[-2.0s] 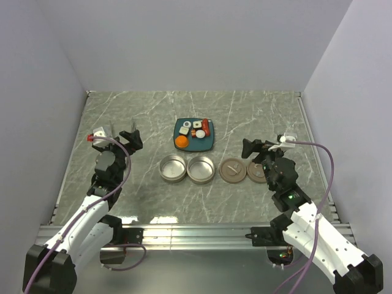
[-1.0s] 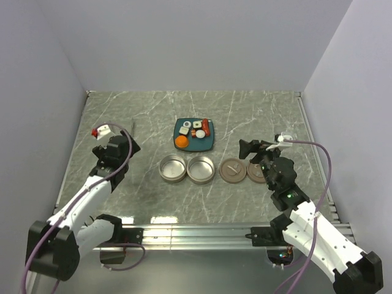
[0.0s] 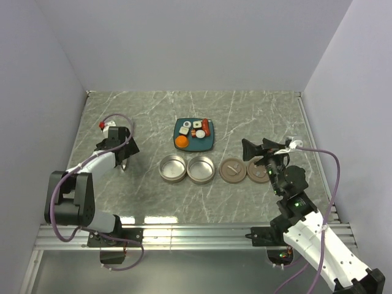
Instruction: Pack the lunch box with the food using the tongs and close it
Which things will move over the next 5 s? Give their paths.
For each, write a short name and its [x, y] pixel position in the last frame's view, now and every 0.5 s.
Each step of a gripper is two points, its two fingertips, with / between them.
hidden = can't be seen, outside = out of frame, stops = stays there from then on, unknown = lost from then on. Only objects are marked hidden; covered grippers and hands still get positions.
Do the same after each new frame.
metal tongs: [123, 145] [123, 145] [124, 144] [123, 140] [137, 140] [154, 141] [170, 142] [174, 146] [177, 145] [177, 143] [175, 140]
robot's left gripper: [114, 159]/[133, 150] [118, 156]/[134, 150] [117, 155]/[130, 150] [118, 148]/[127, 143] [131, 143]/[141, 140] [153, 140]/[163, 140] [160, 151]/[170, 152] [160, 157]/[170, 158] [163, 154]/[172, 156] [165, 153]/[174, 155] [168, 152]/[174, 153]
robot's right gripper: [243, 139]/[262, 138] [247, 139]/[266, 138] [249, 139]/[268, 138] [248, 141]/[267, 140] [245, 141]/[265, 140] [244, 140]/[264, 141] [246, 140]/[266, 141] [249, 141]/[269, 142] stops

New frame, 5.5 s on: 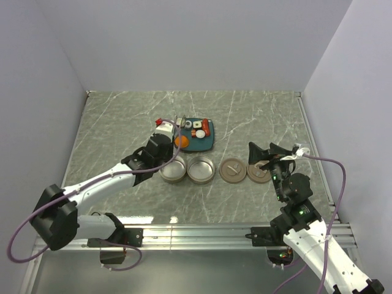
metal tongs: [173, 138] [182, 148] [189, 165] [188, 171] [187, 173] [186, 168] [174, 139] [177, 141] [179, 141] stops
square sushi piece with pale centre: [180, 122] [191, 132] [201, 150] [203, 157] [203, 163] [204, 166] stops
robot's left gripper: [165, 147]/[171, 148] [175, 159]/[181, 161] [179, 178]/[185, 181] [176, 185]/[182, 187] [174, 186]/[184, 189] [172, 181]/[181, 184] [165, 153]/[174, 154] [169, 150]/[176, 152] [169, 149]/[177, 151] [171, 146]/[178, 148] [172, 147]/[177, 148]
robot's right gripper: [250, 142]/[269, 143] [247, 142]/[267, 143] [245, 142]/[265, 143] stops

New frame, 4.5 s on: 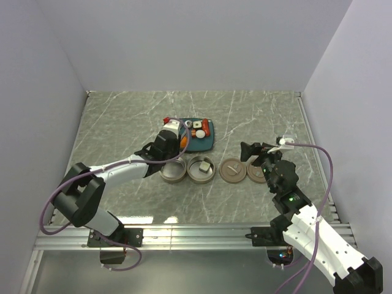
metal tongs: [181, 140] [180, 139] [175, 131] [185, 147] [189, 165] [187, 171] [187, 173] [182, 158] [183, 138] [186, 137] [188, 137]
round sushi roll with white ring top: [188, 124] [188, 124] [186, 115] [199, 130] [203, 149] [199, 156] [200, 161] [197, 164] stops
robot's left gripper: [171, 146]/[178, 148] [172, 147]/[177, 148] [170, 141]/[175, 142] [174, 157]/[180, 159] [178, 178]/[183, 180] [176, 184]/[181, 186] [173, 184]/[183, 188] [171, 171]/[182, 174] [173, 149]/[182, 151] [180, 145]/[188, 148] [178, 144]/[186, 146]

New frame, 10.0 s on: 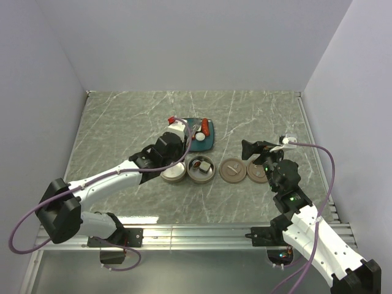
metal tongs: [186, 138] [189, 140] [191, 140] [192, 139] [192, 139] [188, 140] [191, 161] [190, 175] [189, 180] [196, 192] [195, 192]
square sushi piece with green centre: [197, 127] [197, 127] [197, 127] [197, 127] [198, 126] [196, 125] [204, 145] [201, 159] [199, 164] [201, 172] [201, 174]
robot's left gripper: [179, 147]/[185, 149] [178, 150]/[188, 153] [180, 147]/[189, 150] [179, 148]/[187, 151] [182, 147]/[188, 149] [177, 144]/[184, 146] [184, 174]/[190, 177] [180, 186]/[187, 189] [178, 189]/[186, 193] [177, 183]/[189, 187] [175, 181]/[196, 189]

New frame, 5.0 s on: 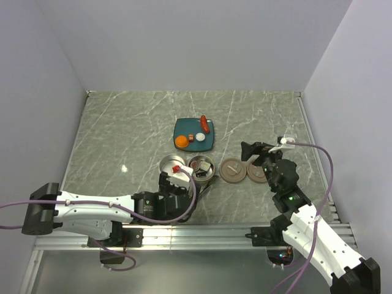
metal tongs: [195, 192] [195, 192] [195, 192] [196, 192] [197, 190] [196, 189] [197, 186] [191, 144] [197, 129] [197, 133] [195, 133]
square sushi piece with pale centre: [205, 167] [205, 167] [205, 167] [203, 166] [196, 162] stops
round sushi roll with white ring top: [194, 165] [194, 165] [194, 165] [193, 165] [187, 165] stops
round steel lunch box container: [173, 168] [173, 168] [173, 168] [172, 169] [166, 169] stops
round steel lunch box container: [201, 170] [201, 170] [201, 170] [200, 169] [195, 166] stops
robot's left gripper: [174, 182]/[196, 190] [176, 196]/[197, 205] [173, 204]/[192, 214] [178, 204]/[196, 212] [181, 205]/[188, 208] [183, 205]/[191, 208] [193, 192]/[200, 195] [185, 155]/[192, 156] [193, 141]/[200, 142] [192, 143]/[198, 143] [191, 144]/[197, 144]
robot's right gripper: [243, 142]/[262, 143] [242, 142]/[262, 143] [243, 142]/[262, 142] [243, 142]/[262, 142] [243, 142]/[262, 142] [242, 142]/[261, 142] [235, 144]/[253, 142] [232, 145]/[250, 142] [233, 144]/[251, 141] [236, 144]/[254, 141] [236, 145]/[254, 142]

